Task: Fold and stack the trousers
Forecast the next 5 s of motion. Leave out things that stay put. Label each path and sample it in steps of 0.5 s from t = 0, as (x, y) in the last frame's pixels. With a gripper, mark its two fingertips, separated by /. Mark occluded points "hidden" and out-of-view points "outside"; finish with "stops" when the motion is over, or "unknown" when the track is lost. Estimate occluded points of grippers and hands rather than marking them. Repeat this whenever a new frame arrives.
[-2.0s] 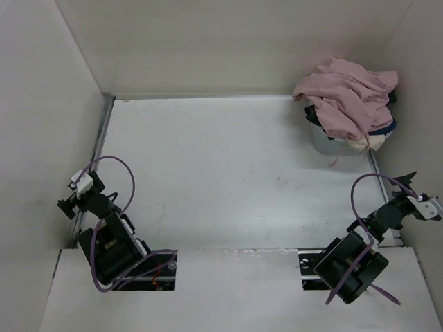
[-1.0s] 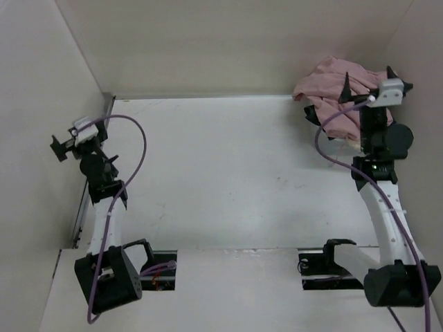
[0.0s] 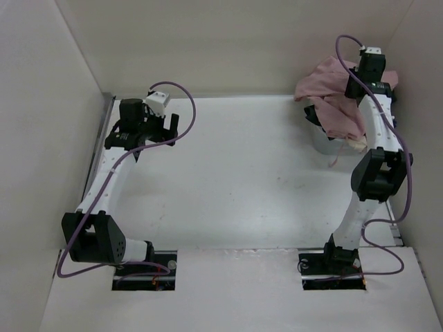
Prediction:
pink trousers: (347, 95) (350, 89) (272, 90) (229, 171) (228, 175) (226, 173) (224, 170) (193, 127) (138, 96) (192, 153) (202, 170)
robot's left gripper: (154, 125)/(178, 134) (146, 122)/(171, 130) (107, 112)/(136, 113) (114, 114)/(142, 117) (192, 159)/(205, 180) (205, 176)/(207, 179) (181, 130)/(183, 131) (78, 49)/(81, 49) outside (242, 93)/(251, 102) (135, 93)/(160, 107)
robot's right gripper: (353, 92)/(354, 92) (358, 35)/(358, 35) outside (199, 101)/(218, 92) (235, 136)/(254, 131) (225, 164)/(238, 165) (247, 113)/(247, 113) (182, 65)/(182, 65) (203, 62)/(203, 62) (274, 157)/(278, 158) (279, 148)/(297, 151)

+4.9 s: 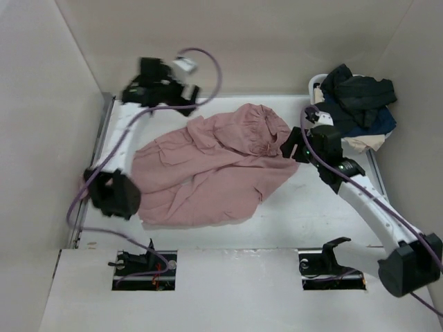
pink trousers: (202, 170) (202, 170) (210, 167) (216, 163) (216, 162) (217, 161) (217, 157) (216, 157) (209, 157) (208, 166) (212, 171)
robot's left gripper: (178, 94)/(198, 109) (125, 159)/(143, 170) (131, 125)/(132, 126) (129, 100)/(142, 112) (114, 186)/(120, 202) (122, 189)/(122, 204) (105, 174)/(105, 176) (103, 178)/(104, 180) (88, 172)/(89, 174) (64, 145)/(66, 148) (101, 150)/(102, 152)
robot's right gripper: (281, 146)/(298, 149) (273, 156)/(292, 156) (292, 159)/(292, 159) (293, 162)/(294, 162) (293, 163)/(294, 163) (287, 159)/(300, 159) (273, 142)/(292, 137) (268, 157)/(282, 152) (275, 166)/(275, 166) (308, 145)/(308, 145) (321, 167)/(321, 167)

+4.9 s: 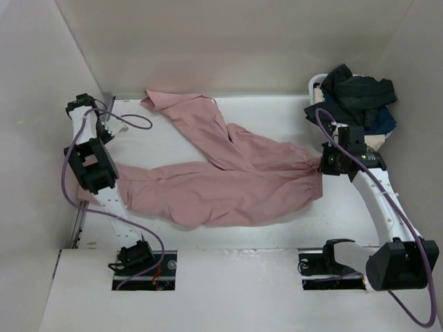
pink trousers: (210, 172) (216, 171) (218, 171) (218, 172) (216, 174) (213, 176) (212, 172) (214, 165) (218, 169) (218, 169) (225, 178)
robot's left gripper: (94, 153)/(96, 155) (100, 131)/(109, 140) (91, 160)/(103, 164) (109, 172)/(113, 172) (86, 190)/(88, 190) (86, 177)/(97, 177) (98, 181)/(100, 181) (104, 149)/(107, 150) (84, 148)/(98, 149) (97, 178)/(100, 178) (87, 200)/(91, 201)
robot's right gripper: (318, 169)/(318, 169) (333, 163)/(339, 164) (319, 163)/(334, 164) (308, 190)/(327, 197) (303, 204)/(317, 218) (316, 202)/(325, 215) (316, 202)/(316, 202) (341, 207)/(341, 207) (340, 208)/(342, 210) (340, 208)/(340, 208) (355, 204)/(356, 206)

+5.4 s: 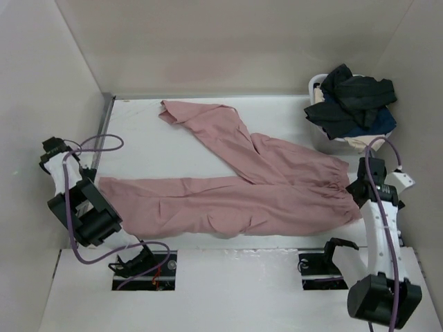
pink trousers: (233, 185) (233, 185) (233, 185) (232, 185) (229, 184) (216, 183) (208, 187) (201, 187) (197, 187) stops
robot's left gripper: (72, 198)/(86, 199) (163, 92)/(174, 98) (175, 117)/(184, 124) (175, 116)/(176, 117) (157, 100)/(158, 101) (107, 120)/(109, 121) (85, 132)/(87, 133) (78, 135)/(80, 135) (70, 136)/(72, 137) (64, 140)/(66, 140) (65, 139)/(67, 140)
robot's right gripper: (360, 195)/(377, 216) (342, 169)/(366, 185) (332, 162)/(357, 175) (329, 163)/(354, 175) (326, 173)/(350, 179) (326, 158)/(350, 159) (309, 155)/(332, 153) (304, 156)/(321, 156) (302, 153)/(323, 153) (289, 156)/(310, 155) (298, 151)/(298, 151)

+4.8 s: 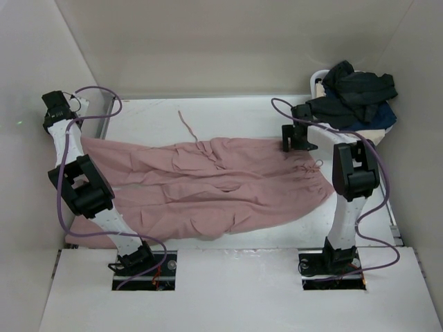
pink trousers: (194, 187) (196, 185) (214, 165) (220, 177) (224, 188) (226, 194) stops
robot's left gripper: (64, 140)/(66, 140) (72, 127)/(74, 127) (92, 82)/(94, 82) (95, 105)/(97, 106) (89, 179)/(91, 180) (93, 201)/(94, 202) (96, 206)/(98, 208) (94, 207)/(97, 209) (89, 203)/(92, 206) (71, 184)/(87, 193) (101, 186)/(116, 194)
robot's right gripper: (289, 151)/(308, 149) (307, 151)/(307, 151) (341, 138)/(341, 138) (356, 146)/(356, 146) (353, 160)/(353, 160) (354, 175)/(358, 177) (384, 174)/(391, 180) (282, 168)/(282, 168) (276, 197)/(276, 197) (296, 196)/(300, 197) (344, 186)/(344, 187)

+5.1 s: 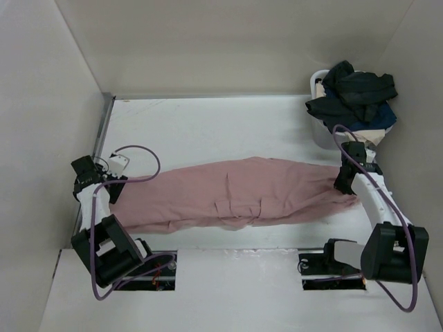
pink trousers: (227, 195) (227, 195) (225, 193) (220, 185) (215, 173) (214, 171) (213, 171) (218, 172) (243, 178) (219, 178) (201, 178)
robot's left gripper: (97, 188)/(113, 195) (96, 189)/(112, 198) (113, 184)/(117, 189) (108, 176)/(111, 178) (100, 158)/(106, 162) (93, 155)/(105, 161) (82, 155)/(97, 162) (85, 157)/(103, 163) (116, 156)/(130, 163) (126, 165)/(133, 168) (128, 172)/(134, 174)
robot's right gripper: (345, 191)/(345, 191) (350, 183)/(370, 192) (333, 184)/(345, 184) (321, 177)/(321, 177) (316, 158)/(328, 158) (322, 163)/(337, 179) (326, 176)/(332, 191) (337, 176)/(337, 177) (349, 151)/(350, 152) (255, 143)/(256, 143) (221, 156)/(225, 153)

